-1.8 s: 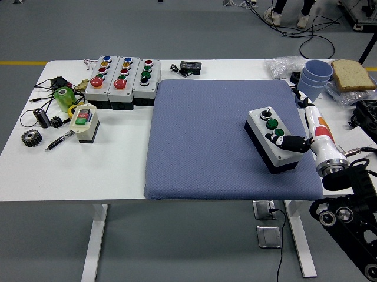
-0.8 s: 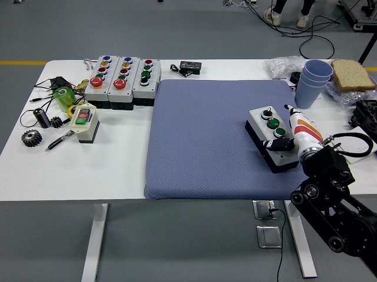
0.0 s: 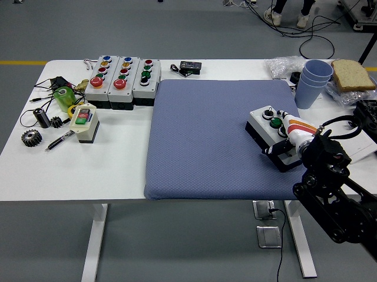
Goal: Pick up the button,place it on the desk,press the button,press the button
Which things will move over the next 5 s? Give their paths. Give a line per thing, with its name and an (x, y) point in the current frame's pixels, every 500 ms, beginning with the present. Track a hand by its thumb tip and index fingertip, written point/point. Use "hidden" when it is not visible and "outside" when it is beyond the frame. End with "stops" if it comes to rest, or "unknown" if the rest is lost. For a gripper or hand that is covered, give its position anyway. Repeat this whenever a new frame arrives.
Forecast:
grey four-button control box: (278, 139) (282, 140) (266, 127) (220, 147) (217, 161) (221, 169) (219, 163) stops
five-fingered robot hand: (263, 152)/(278, 112) (273, 151)/(285, 116) (261, 142)/(266, 103) (224, 164)/(205, 124) (223, 177)/(201, 139) (223, 186)/(207, 146) (222, 179)/(206, 142) (216, 167)/(204, 123) (232, 163)/(227, 123) (245, 169)/(246, 138) (244, 178)/(246, 149)

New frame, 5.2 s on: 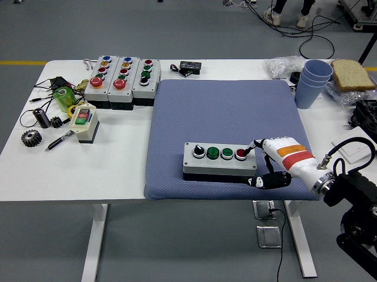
five-fingered robot hand: (243, 180)/(245, 153) (238, 176)/(241, 150) (239, 178)/(242, 152) (232, 176)/(235, 149) (226, 176)/(228, 150) (225, 174)/(228, 149) (244, 137)/(252, 115) (297, 104)/(306, 88) (344, 120)/(330, 100) (352, 120)/(341, 102) (357, 120)/(347, 102)

